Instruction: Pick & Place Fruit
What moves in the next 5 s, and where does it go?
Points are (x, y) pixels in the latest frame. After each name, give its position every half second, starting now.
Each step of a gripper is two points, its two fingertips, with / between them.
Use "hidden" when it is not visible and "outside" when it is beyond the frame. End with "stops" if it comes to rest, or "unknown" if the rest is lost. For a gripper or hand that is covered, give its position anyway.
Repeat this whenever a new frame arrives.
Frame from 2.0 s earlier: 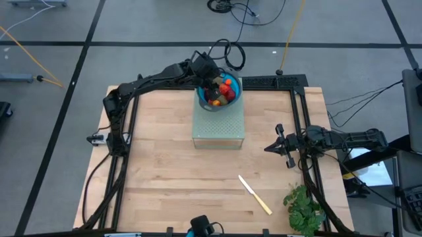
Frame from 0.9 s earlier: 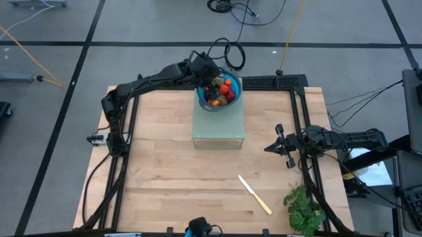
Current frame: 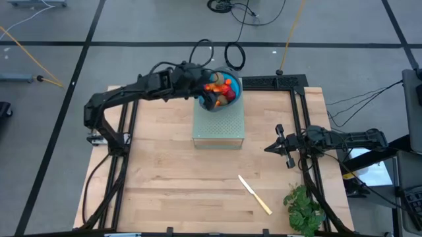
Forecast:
robot's left gripper: (211, 80)/(221, 91) (218, 103)/(225, 115) (218, 111)/(225, 124) (218, 118)/(225, 131) (220, 130)/(225, 143) (199, 129)/(203, 143) (181, 129)/(182, 143) (170, 131)/(170, 144) (167, 133)/(165, 146) (165, 135)/(162, 148) (166, 138)/(163, 150)
robot's right gripper: (264, 150)/(264, 150) (265, 150)/(265, 150) (265, 150)/(265, 150) (265, 150)/(265, 150) (264, 151)/(264, 151) (264, 150)/(264, 150) (264, 150)/(264, 150) (264, 146)/(264, 146) (262, 145)/(262, 145) (260, 148)/(260, 148) (253, 158)/(253, 158)

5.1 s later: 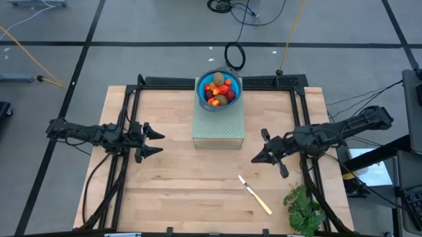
robot's right gripper: (252, 161)/(252, 161) (248, 179)/(248, 179) (247, 193)/(247, 193) (250, 194)/(250, 194) (258, 199)/(258, 199) (262, 207)/(262, 207) (261, 205)/(262, 205) (259, 206)/(263, 201) (258, 208)/(264, 199) (261, 209)/(268, 201) (261, 210)/(268, 203)

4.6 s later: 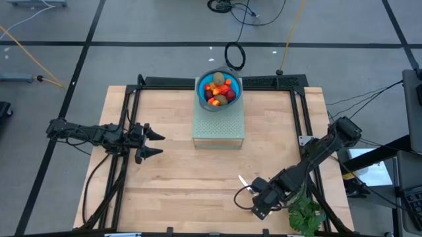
knife with cream handle: (255, 195) (255, 195) (255, 195) (255, 195) (255, 195) (255, 195) (255, 195) (255, 195) (255, 195) (254, 191) (253, 186)
robot's right gripper: (261, 210)/(268, 203) (262, 209)/(269, 203) (263, 208)/(269, 201) (260, 209)/(267, 202) (260, 210)/(267, 203) (259, 211)/(266, 205) (260, 208)/(264, 203) (261, 205)/(263, 203) (262, 202)/(264, 200) (262, 198)/(264, 196) (262, 197)/(263, 195)

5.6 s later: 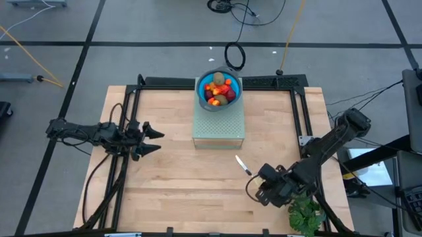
knife with cream handle: (251, 175) (241, 165) (231, 156) (223, 147) (221, 139) (222, 134) (223, 130) (224, 127) (224, 125) stops
robot's left gripper: (165, 136)/(161, 148) (168, 136)/(164, 145) (179, 143)/(174, 152) (197, 146)/(196, 159) (213, 148)/(215, 161) (218, 141)/(224, 153) (217, 133)/(225, 144) (218, 130)/(225, 140) (218, 127)/(226, 136) (222, 124)/(231, 133) (223, 125)/(231, 134)
robot's right gripper: (260, 189)/(262, 186) (252, 179)/(254, 177) (241, 172)/(242, 169) (230, 162)/(231, 159) (225, 154)/(226, 151) (226, 148)/(227, 144) (226, 143)/(228, 140) (226, 140)/(228, 137) (226, 138)/(227, 135) stops

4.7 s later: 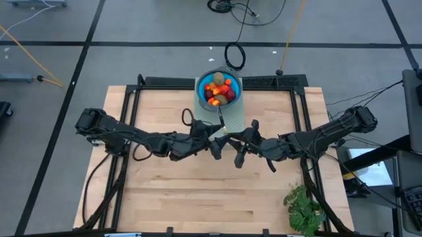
knife with cream handle: (224, 124) (224, 124) (220, 123) (218, 121) (219, 122) (219, 123) (217, 122) (213, 122) (210, 128) (210, 138) (206, 137)
robot's left gripper: (223, 124)/(232, 133) (222, 124)/(231, 133) (226, 125)/(231, 129) (229, 127)/(230, 128) (229, 129)/(230, 129) (229, 129)/(230, 130) (229, 128)/(229, 128) (222, 126)/(222, 126) (217, 135)/(217, 136) (213, 148)/(214, 149) (209, 149)/(209, 150)
robot's right gripper: (225, 137)/(227, 134) (225, 136)/(227, 133) (225, 136)/(227, 133) (225, 136)/(227, 133) (225, 140)/(226, 136) (223, 145)/(227, 136) (226, 149)/(229, 140) (229, 157)/(232, 149) (238, 159)/(240, 154) (245, 162)/(245, 161) (253, 166)/(253, 166)

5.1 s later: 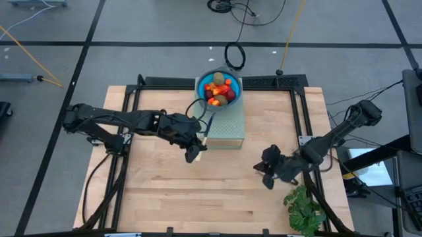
knife with cream handle: (206, 137) (212, 131) (218, 126) (218, 124) (218, 125) (220, 126) stops
robot's left gripper: (207, 147)/(207, 148) (203, 139)/(203, 140) (210, 138)/(211, 138) (211, 130)/(211, 131) (207, 124)/(207, 126) (208, 123)/(208, 125) (207, 118)/(207, 119) (206, 119)/(206, 120) (206, 118)/(206, 121) (207, 118)/(206, 122) (207, 122)/(206, 126)
robot's right gripper: (254, 167)/(254, 167) (259, 167)/(259, 167) (266, 166)/(266, 166) stops

